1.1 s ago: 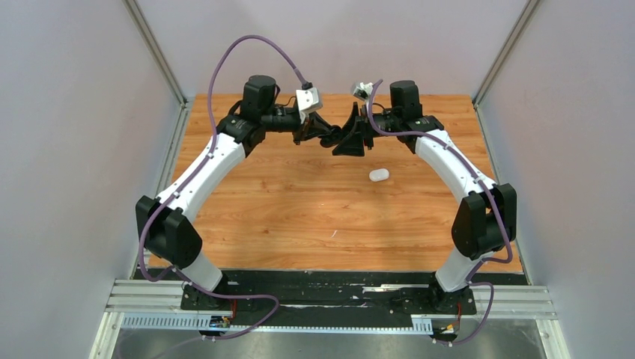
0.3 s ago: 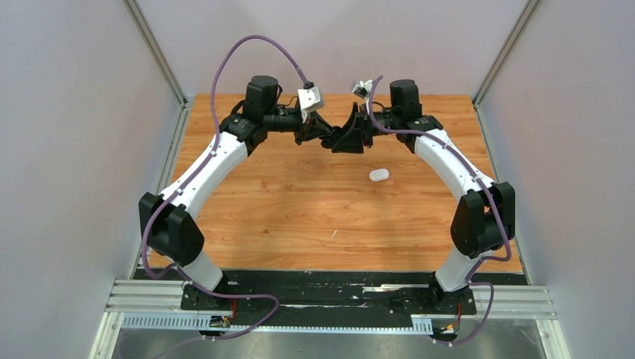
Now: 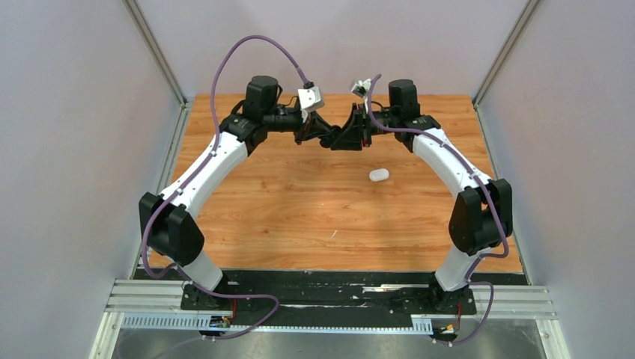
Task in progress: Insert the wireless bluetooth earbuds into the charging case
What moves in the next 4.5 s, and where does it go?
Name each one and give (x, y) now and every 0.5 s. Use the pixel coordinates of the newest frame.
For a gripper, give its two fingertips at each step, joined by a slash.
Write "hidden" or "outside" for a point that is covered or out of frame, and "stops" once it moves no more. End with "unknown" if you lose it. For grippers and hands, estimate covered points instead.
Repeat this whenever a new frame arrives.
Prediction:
black earbud charging case: (330, 138) (330, 136) (330, 136) (331, 135) (332, 134) (333, 133) (345, 162) (347, 177) (349, 173) (350, 173)
robot's left gripper: (331, 129)/(332, 131) (330, 127)/(330, 130) (326, 117)/(332, 134) (328, 125)/(331, 143) (329, 127)/(331, 143) (329, 133)/(331, 146) (287, 110)/(304, 122) (282, 128)/(302, 135) (281, 127)/(301, 134) (271, 117)/(294, 124)
robot's right gripper: (330, 147)/(330, 143) (330, 145)/(330, 141) (330, 145)/(330, 142) (330, 145)/(330, 142) (331, 144)/(331, 141) (331, 140)/(332, 137) (344, 168)/(346, 167) (345, 181)/(348, 182) (344, 170)/(357, 172) (371, 128)/(394, 127)

